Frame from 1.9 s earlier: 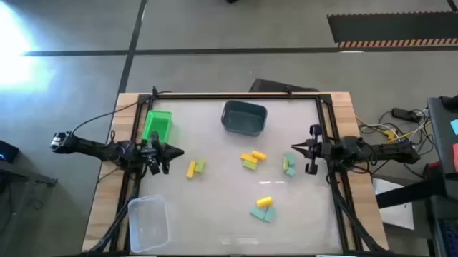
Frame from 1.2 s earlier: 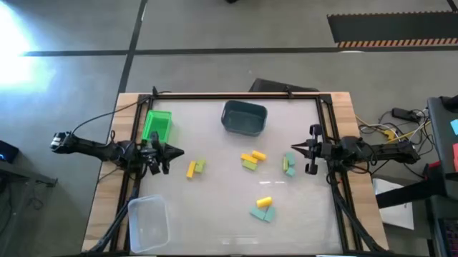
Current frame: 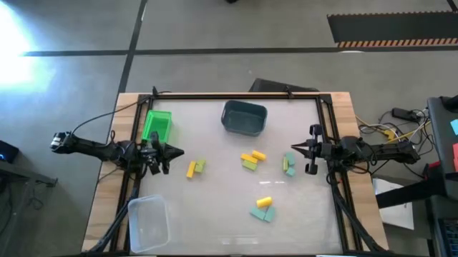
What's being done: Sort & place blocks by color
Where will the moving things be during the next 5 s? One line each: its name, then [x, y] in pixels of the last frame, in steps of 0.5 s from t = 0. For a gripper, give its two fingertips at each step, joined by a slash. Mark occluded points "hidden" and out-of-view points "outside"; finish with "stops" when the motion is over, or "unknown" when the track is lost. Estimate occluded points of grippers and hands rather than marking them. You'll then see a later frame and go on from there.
robot's left gripper: [184, 153]/[184, 154] [184, 153]/[184, 154] [183, 148]/[183, 148] [184, 151]/[184, 152] [177, 165]/[177, 165] [170, 159]/[170, 160] [168, 139]/[168, 139] [165, 128]/[165, 128] stops
robot's right gripper: [288, 149]/[288, 149] [288, 149]/[288, 149] [288, 151]/[288, 151] [289, 147]/[289, 147] [291, 135]/[291, 135] [286, 134]/[286, 134] [275, 130]/[275, 130] [264, 144]/[264, 144] [267, 153]/[267, 150] [261, 161]/[264, 150] [261, 159]/[263, 152]

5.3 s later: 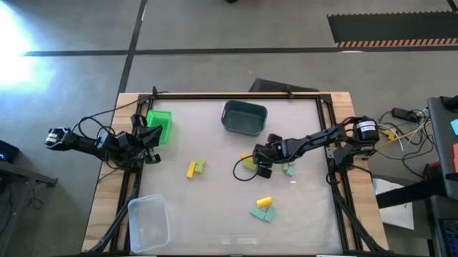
robot's left gripper: [166, 128]/[166, 129] [166, 128]/[166, 129] [166, 129]/[166, 129] [166, 129]/[166, 129] [166, 129]/[166, 129] [166, 129]/[167, 129] [171, 131]/[171, 131] [190, 130]/[190, 131] [197, 148]/[198, 148] [192, 172]/[193, 172] [201, 173]/[201, 174]
robot's right gripper: [261, 158]/[263, 154] [264, 155]/[265, 151] [257, 144]/[259, 139] [247, 121]/[249, 117] [243, 120]/[244, 116] [243, 121]/[245, 115] [244, 121]/[245, 117] [245, 154]/[245, 153] [256, 156]/[256, 156] stops

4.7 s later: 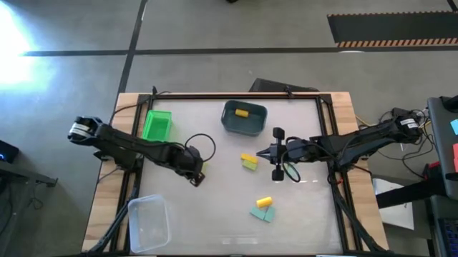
robot's left gripper: [195, 173]/[195, 173] [200, 173]/[200, 173] [197, 165]/[203, 169] [197, 165]/[204, 170] [197, 167]/[203, 171] [198, 168]/[202, 171] [211, 181]/[213, 187] [177, 211]/[176, 217] [153, 224]/[152, 230] [152, 218]/[152, 225] [153, 212]/[153, 222]

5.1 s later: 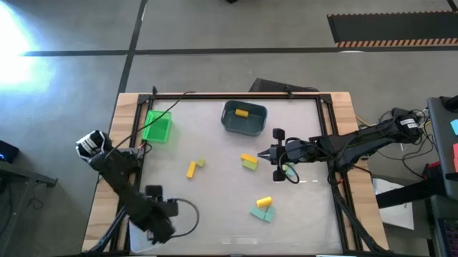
yellow rectangular block: [191, 169] [191, 169] [191, 169] hidden hidden hidden [218, 160] [219, 156] [220, 153] stops
robot's left gripper: [160, 209]/[160, 219] [188, 177]/[193, 185] [198, 160]/[204, 167] [187, 166]/[193, 172] [188, 168]/[194, 172] [191, 165]/[192, 166] [220, 159]/[221, 161] [221, 153]/[221, 155] [223, 152]/[223, 154] stops
robot's right gripper: [258, 155]/[258, 155] [258, 155]/[258, 155] [259, 155]/[259, 155] [259, 155]/[259, 155] [259, 155]/[259, 155] [258, 155]/[258, 155] [255, 157]/[255, 157] [246, 145]/[246, 143] [229, 149]/[230, 135] [219, 153]/[219, 140] [215, 150]/[215, 148]

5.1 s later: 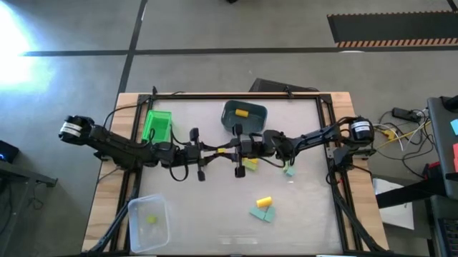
yellow rectangular block: [220, 151] [220, 151] [227, 140] [237, 123] hidden hidden hidden [240, 118] stops
robot's left gripper: [222, 149]/[223, 152] [222, 146]/[223, 152] [220, 145]/[222, 155] [219, 143]/[221, 153] [217, 140]/[220, 150] [216, 142]/[219, 151] stops
robot's right gripper: [215, 150]/[215, 148] [215, 149]/[215, 147] [218, 146]/[218, 144] [234, 122]/[234, 120] [239, 115]/[240, 114] [235, 115]/[237, 110] [233, 121]/[235, 117] [234, 136]/[235, 133] [241, 140]/[241, 139] [242, 145]/[242, 143] [249, 157]/[249, 155]

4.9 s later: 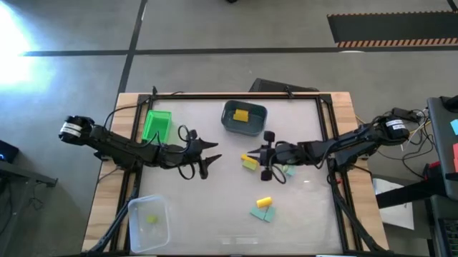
teal cube: [291, 172] [291, 172] hidden hidden hidden hidden [253, 175] [235, 172] [233, 169] [233, 167] [233, 165]
robot's left gripper: [218, 145]/[221, 154] [219, 143]/[222, 152] [219, 142]/[222, 152] [219, 142]/[222, 151] [219, 141]/[222, 150] [220, 146]/[223, 156] [222, 155]/[223, 165] [222, 164]/[222, 176] [228, 160]/[228, 172] [231, 159]/[232, 169] [232, 159]/[233, 165]
robot's right gripper: [248, 155]/[248, 154] [269, 162]/[271, 157] [291, 173]/[296, 168] [289, 175]/[294, 169] [289, 177]/[292, 173] [291, 185]/[293, 180] [252, 179]/[252, 173] [232, 173]/[232, 167] [231, 171]/[231, 165] [230, 169]/[231, 162] [230, 166]/[230, 159]

